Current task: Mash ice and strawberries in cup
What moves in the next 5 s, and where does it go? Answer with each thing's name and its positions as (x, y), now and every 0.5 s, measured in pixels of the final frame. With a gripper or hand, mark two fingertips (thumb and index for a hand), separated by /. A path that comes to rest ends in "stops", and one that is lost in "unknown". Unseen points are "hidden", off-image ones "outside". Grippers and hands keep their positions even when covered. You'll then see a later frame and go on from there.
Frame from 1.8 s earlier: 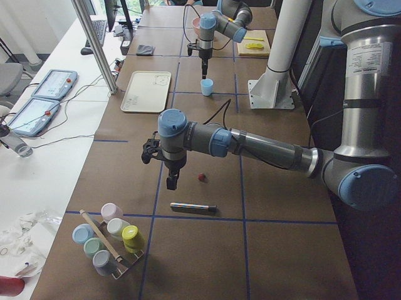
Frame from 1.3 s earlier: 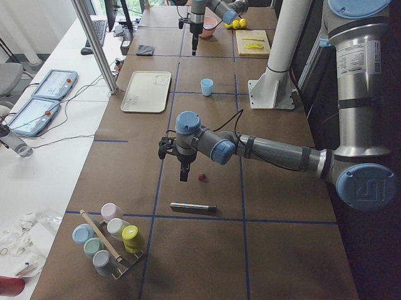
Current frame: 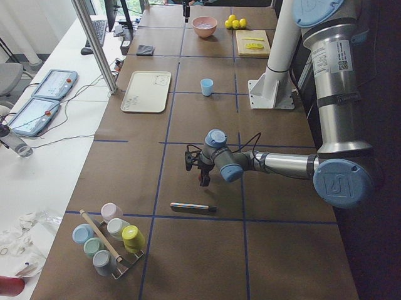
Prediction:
red strawberry: (202, 178) (202, 178) (202, 178) (202, 175) (201, 157) (197, 128) hidden hidden hidden hidden hidden
robot's left gripper: (202, 185)/(200, 170) (202, 185)/(200, 171) (202, 183)/(200, 172) (201, 180)/(200, 174) (202, 164)/(201, 159) (195, 122)/(194, 117) (207, 87)/(206, 83) (208, 82)/(207, 78) (209, 83)/(208, 80) (209, 84)/(208, 79) (208, 84)/(204, 74)
robot's right gripper: (187, 24)/(186, 18) (187, 24)/(186, 18) (188, 23)/(186, 18) (188, 23)/(186, 18) (189, 22)/(187, 17) (192, 15)/(190, 10) (195, 7)/(193, 2) (195, 4)/outside stops

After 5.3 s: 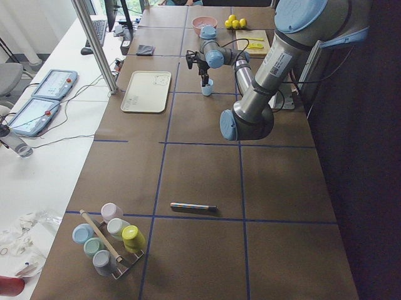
robot's left gripper: (204, 87)/(201, 76) (198, 100)/(198, 89) (190, 120)/(193, 108) (186, 149)/(191, 135) (185, 184)/(189, 167) (182, 201)/(185, 184) (181, 208)/(184, 190) (180, 215)/(183, 197) stops

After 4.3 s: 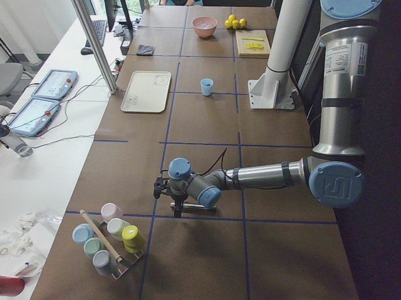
steel muddler with black tip: (194, 207) (194, 207) (194, 207) (194, 207) (194, 207) (194, 207) (193, 203) (192, 199) (184, 179) (167, 141) (156, 101)
robot's left gripper: (179, 215)/(182, 197) (181, 215)/(183, 197) (181, 215)/(183, 197) (181, 215)/(183, 197) (181, 215)/(184, 198) (181, 214)/(183, 200) (182, 211)/(183, 204) (181, 207)/(182, 202) (176, 186)/(177, 180) (154, 140)/(157, 135) (143, 97)/(147, 93)

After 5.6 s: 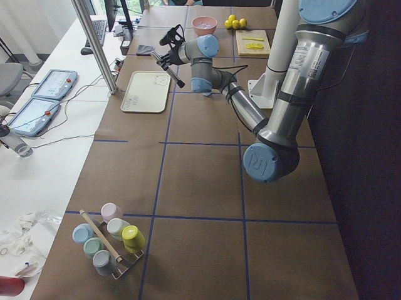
steel muddler with black tip: (168, 69) (183, 64) (197, 59) (198, 63) (199, 66) (201, 69) (202, 71) stops
robot's left gripper: (158, 63)/(162, 59) (174, 52)/(177, 48) (190, 54)/(193, 50) (191, 57)/(194, 53) (192, 61)/(194, 57) (195, 63)/(198, 60) (196, 65)/(198, 61) (196, 65)/(198, 62) (196, 67)/(198, 64) stops

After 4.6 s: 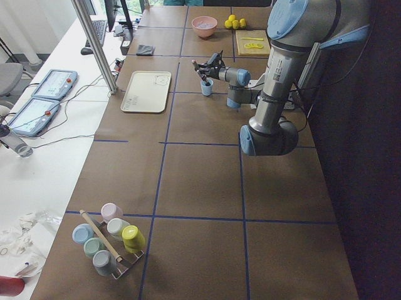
steel muddler with black tip: (201, 74) (201, 73) (197, 70) (185, 65) (181, 86) (181, 120) (182, 153) (188, 176) (194, 199) (195, 205) (194, 208)
robot's left gripper: (195, 69)/(198, 66) (195, 70)/(198, 66) (193, 61)/(196, 57) (182, 52)/(185, 48) (161, 76)/(164, 72) (160, 116)/(161, 110) (175, 157)/(174, 151) (183, 187)/(184, 181) (184, 202)/(185, 197) (184, 207)/(185, 201) (181, 213)/(183, 202)

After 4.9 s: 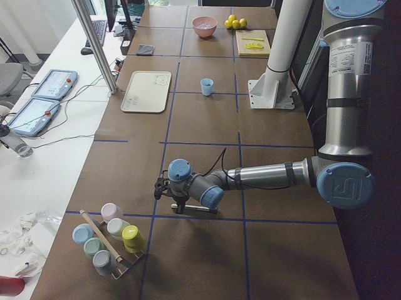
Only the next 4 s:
hand on the left: outside outside outside outside outside (50, 7)/(48, 10) (42, 9)/(40, 13) (34, 12)/(32, 15) (14, 31)/(10, 33)
robot's left gripper: (182, 210)/(183, 203) (179, 215)/(182, 197) (179, 210)/(183, 191) (170, 212)/(176, 190) (175, 227)/(178, 203) (181, 234)/(183, 209) stops

